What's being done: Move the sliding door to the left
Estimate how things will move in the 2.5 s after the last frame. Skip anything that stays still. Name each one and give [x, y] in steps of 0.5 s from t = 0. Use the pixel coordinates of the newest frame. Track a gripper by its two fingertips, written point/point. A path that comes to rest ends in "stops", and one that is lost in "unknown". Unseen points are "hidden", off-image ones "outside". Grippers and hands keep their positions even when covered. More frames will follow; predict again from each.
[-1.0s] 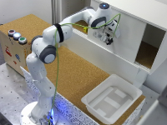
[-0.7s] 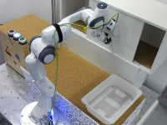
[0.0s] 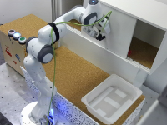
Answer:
white sliding cabinet door: [107, 26] [101, 23] [95, 20] [91, 18] [87, 17] [85, 16]
gripper: [102, 32]/[100, 30] [97, 29]/[95, 28] [91, 26]/[89, 25] [86, 24]/[84, 23] [83, 22]/[81, 21] [80, 21]/[78, 20]

